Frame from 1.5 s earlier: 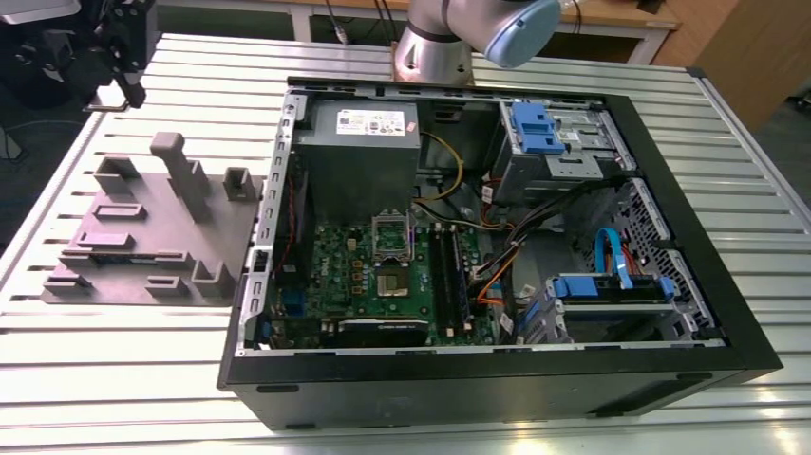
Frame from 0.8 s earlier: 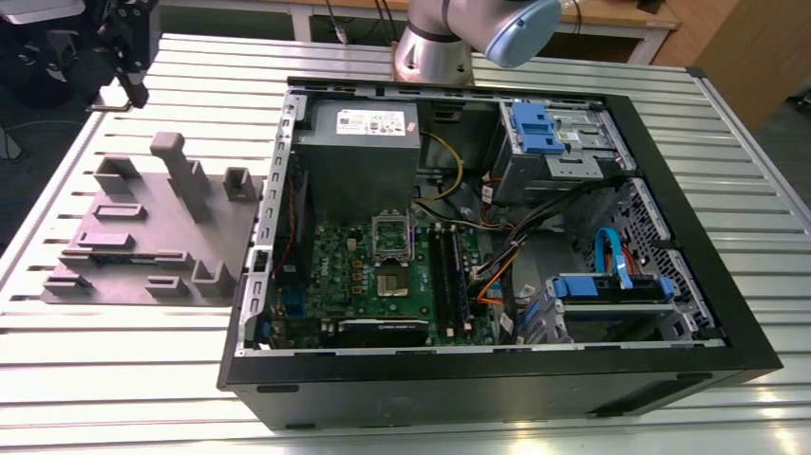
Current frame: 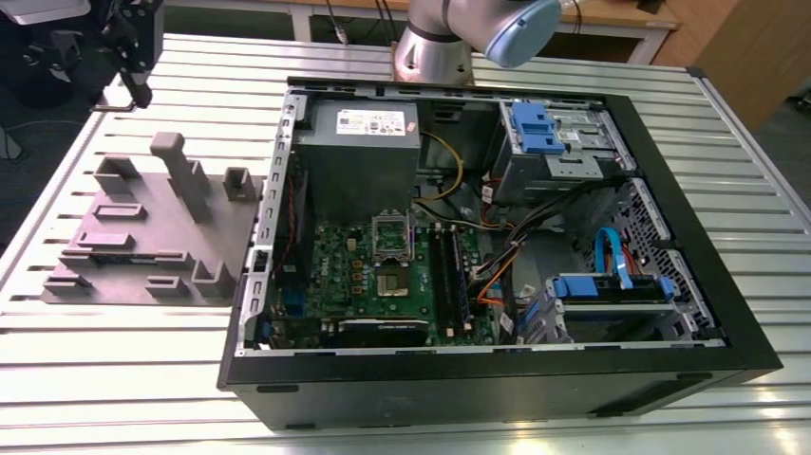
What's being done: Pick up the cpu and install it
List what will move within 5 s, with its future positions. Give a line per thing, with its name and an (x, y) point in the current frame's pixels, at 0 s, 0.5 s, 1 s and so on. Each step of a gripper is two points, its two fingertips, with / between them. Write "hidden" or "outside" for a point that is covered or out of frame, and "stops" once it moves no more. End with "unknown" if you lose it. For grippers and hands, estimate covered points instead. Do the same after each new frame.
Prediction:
square silver CPU chip: (118, 99) (119, 99) (120, 99) (121, 99) (123, 99) (124, 99) (126, 99) (128, 99) stops

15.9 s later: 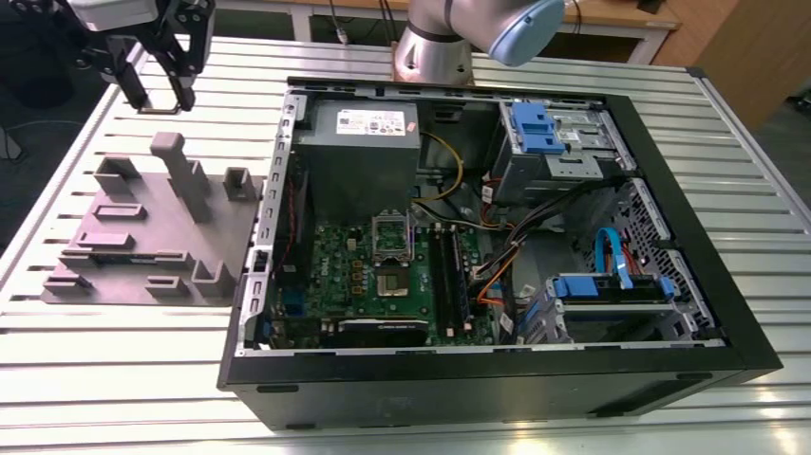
square silver CPU chip: (161, 101) (162, 101) (164, 101) (166, 101) (168, 101) (170, 102) (172, 102) (174, 102) stops
gripper: (187, 113)/(146, 112) (189, 113)/(147, 112) (190, 113)/(149, 112) (192, 113)/(150, 112) (194, 113)/(152, 112) (196, 113)/(154, 112) (197, 113)/(156, 112) (199, 113)/(158, 112) stops

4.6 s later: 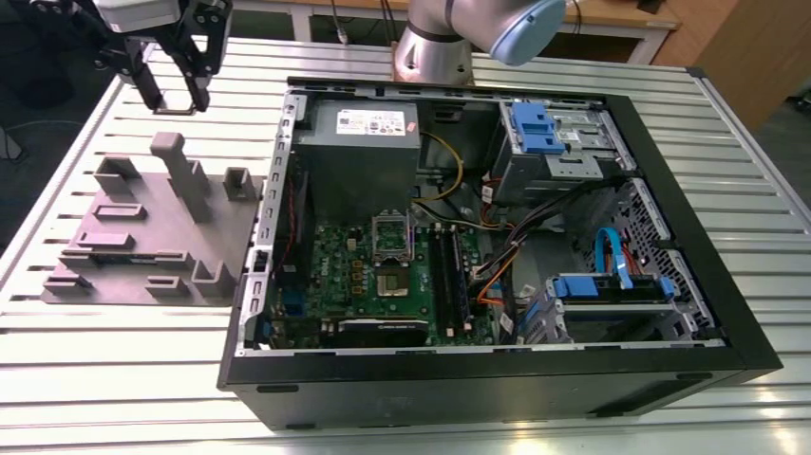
square silver CPU chip: (176, 102) (180, 102) (183, 102) (185, 102) (186, 102) (187, 102) (189, 102) (192, 102) stops
gripper: (202, 113)/(161, 112) (205, 113)/(164, 112) (208, 114)/(167, 113) (210, 114)/(169, 113) (211, 114)/(170, 113) (213, 114)/(171, 113) (215, 114)/(173, 113) (218, 114)/(177, 113) stops

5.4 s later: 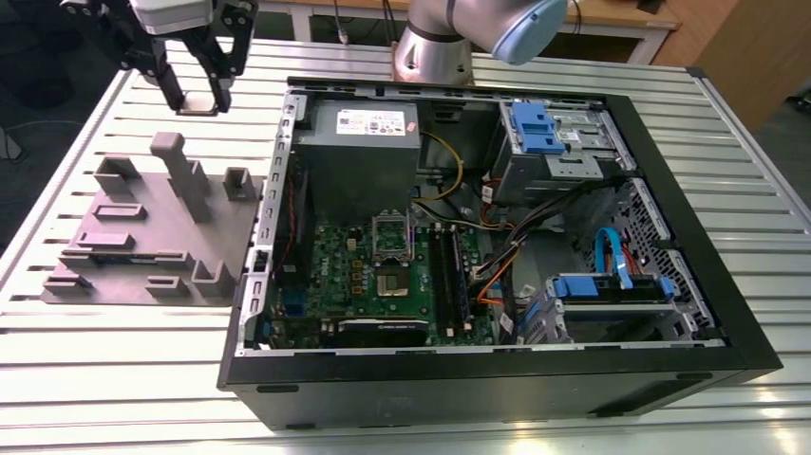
square silver CPU chip: (198, 104) (200, 104) (202, 104) (206, 104) (210, 104) (214, 104) (217, 104) (220, 104) (223, 104) stops
gripper: (224, 114)/(183, 113) (227, 114)/(186, 113) (227, 114)/(187, 113) (231, 114)/(190, 113) (236, 114)/(195, 113) (239, 114)/(199, 113) (243, 114)/(202, 113) (245, 114)/(205, 113) (248, 114)/(208, 113) stops

